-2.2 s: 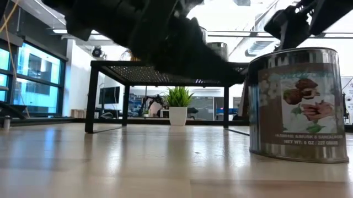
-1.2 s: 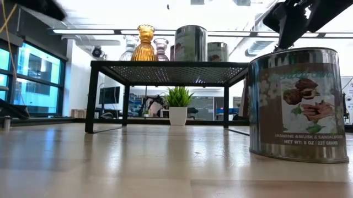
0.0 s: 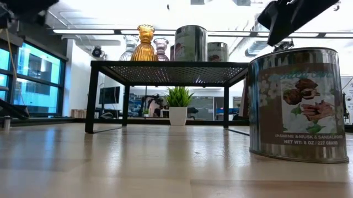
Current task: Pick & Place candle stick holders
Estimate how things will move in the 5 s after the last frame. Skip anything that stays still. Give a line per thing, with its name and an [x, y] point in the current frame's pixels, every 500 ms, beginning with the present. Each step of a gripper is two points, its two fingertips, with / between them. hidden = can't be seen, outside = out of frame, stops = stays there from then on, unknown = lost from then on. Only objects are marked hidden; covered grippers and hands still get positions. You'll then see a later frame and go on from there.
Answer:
robot's left gripper: outside [85, 5]/outside [78, 24]/[64, 14] [73, 12]/[55, 0] [79, 23]/[62, 12] [88, 32]/[74, 24] [92, 42]/[84, 36] stops
robot's right gripper: [295, 29]/[272, 45] [295, 11]/[272, 35] [286, 13]/[266, 36] [274, 14]/[257, 36] [270, 8]/[253, 32] [276, 8]/[258, 32] [281, 1]/[263, 26] [295, 4]/[279, 33] outside/[307, 28] outside [343, 39]/[332, 60]

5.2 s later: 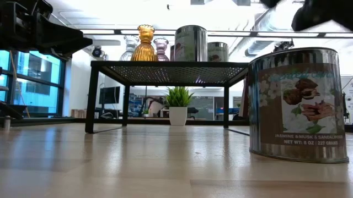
candle tin with brown label: [297, 105] [297, 105] [297, 105] [293, 105] [287, 106] [286, 106] [286, 106] [286, 106] [286, 106] [282, 105] [278, 105]
robot's right gripper: outside outside [300, 43]/[288, 57] [293, 76]/[282, 84] [276, 76]/[266, 84] [272, 77]/[262, 84] [263, 74]/[252, 82] [260, 79]/[250, 86] [259, 81]/[250, 86] [257, 82]/[252, 85] [255, 84]/[255, 84]

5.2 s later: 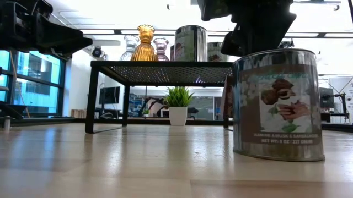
candle tin with brown label: [277, 105] [271, 74] [265, 43] [259, 12] [240, 17] [230, 24] [228, 30] [227, 35] [227, 40] stops
robot's right gripper: [255, 83]/[255, 83] [260, 63]/[260, 63] [260, 14]/[260, 14] outside [233, 6]/[233, 6] [228, 9]/[228, 9] [225, 19]/[225, 19] [229, 32]/[229, 32] [225, 34]/[225, 34] [222, 36]/[222, 36] [220, 34]/[220, 34]

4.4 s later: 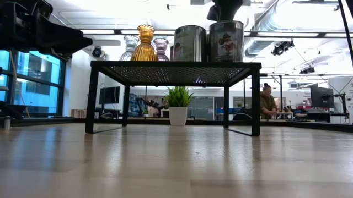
robot's right gripper: [222, 35]/[222, 35] [222, 34]/[222, 34] [220, 34]/[220, 34] [220, 34]/[220, 34] [219, 34]/[219, 34] [220, 33]/[219, 36] [226, 20]/[224, 22] [244, 12]/[242, 15] [258, 26]/[256, 29] [262, 33]/[260, 36] [274, 18]/[271, 21]

